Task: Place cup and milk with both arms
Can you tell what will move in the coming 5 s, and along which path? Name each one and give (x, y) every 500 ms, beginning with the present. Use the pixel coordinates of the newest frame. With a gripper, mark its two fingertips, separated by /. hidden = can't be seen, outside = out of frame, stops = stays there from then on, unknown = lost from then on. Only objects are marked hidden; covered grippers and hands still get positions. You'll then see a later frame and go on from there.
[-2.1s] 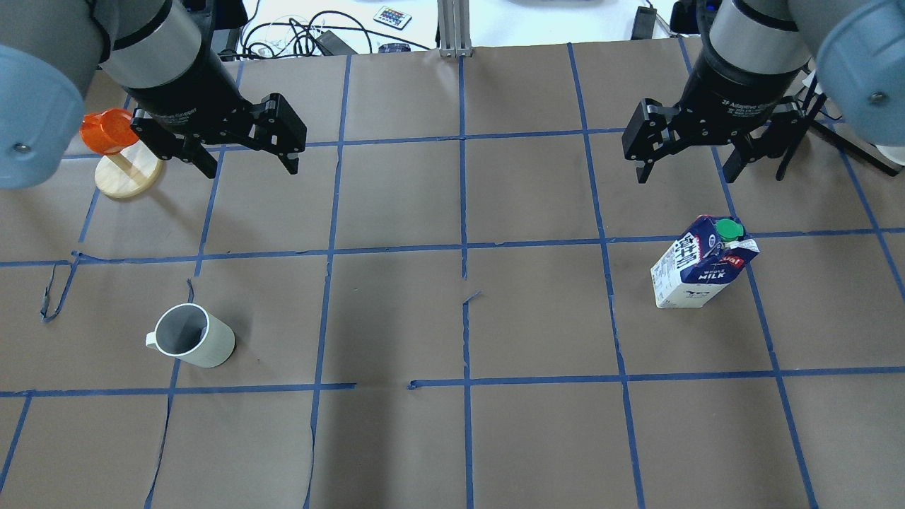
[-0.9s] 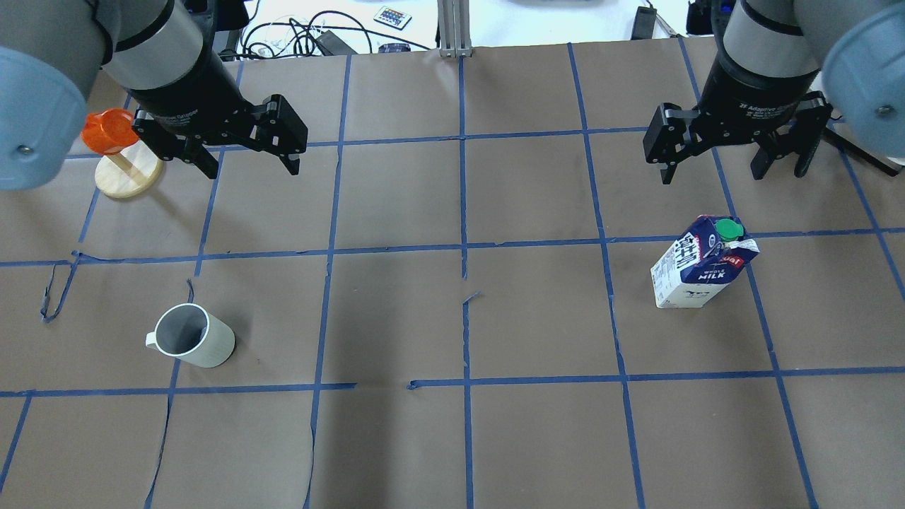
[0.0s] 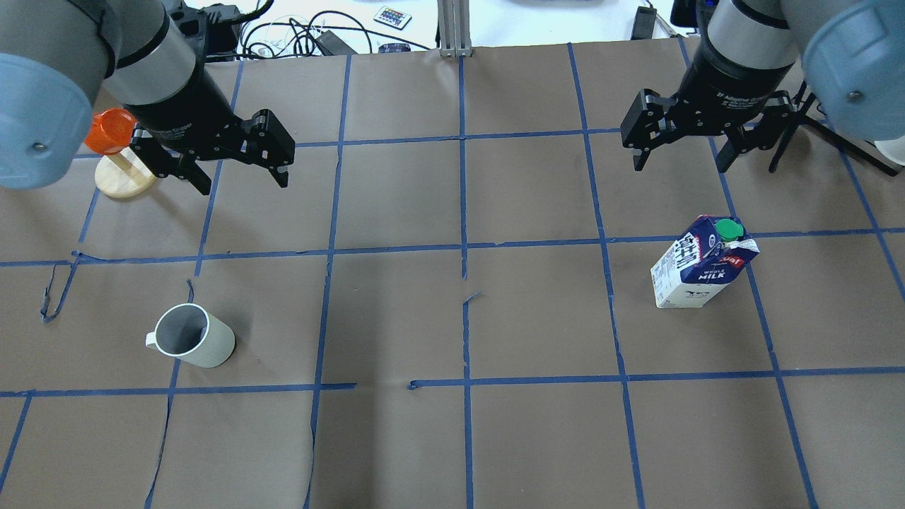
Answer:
white mug: (194, 335) (194, 335) (194, 335) (196, 338) (209, 333) (243, 295) (337, 283) (439, 292) (466, 303) stops
robot's left gripper: (212, 190)/(282, 181) (191, 265)/(251, 253) (192, 328)/(249, 318) (202, 337)/(245, 330) (224, 328)/(226, 327) (254, 289)/(257, 289) (385, 271)/(387, 270) (477, 280)/(480, 280) (490, 293)/(493, 293) (480, 304)/(488, 303) (456, 273)/(496, 268)
robot's right gripper: (638, 162)/(714, 164) (639, 166)/(714, 168) (640, 167)/(714, 168) (640, 170)/(715, 172) (646, 171)/(721, 173) (688, 174)/(759, 172) (690, 194)/(754, 191) (691, 221)/(751, 218) (694, 233)/(754, 231) (704, 239)/(756, 240) (705, 237)/(752, 238)

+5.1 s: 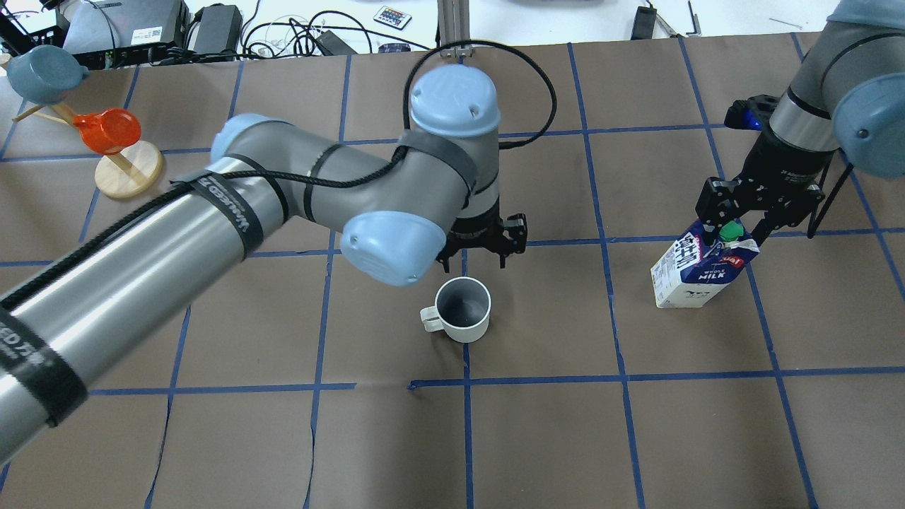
blue and white milk carton: (701, 263) (702, 250) (690, 238) (623, 245) (565, 262) (534, 267) (523, 269) (523, 272) stops
robot's left gripper: (436, 249)/(492, 244) (350, 193)/(418, 188) (259, 173)/(333, 172) (205, 159)/(281, 157) (198, 158)/(272, 157) stops
robot's right gripper: (703, 236)/(747, 238) (703, 230)/(727, 232) (697, 206)/(722, 208) (611, 213)/(635, 214) (554, 236)/(578, 234) (521, 243)/(545, 243) (515, 244)/(538, 245) (515, 247)/(539, 249) (514, 246)/(542, 249) (519, 216)/(580, 220) (611, 160)/(682, 161)

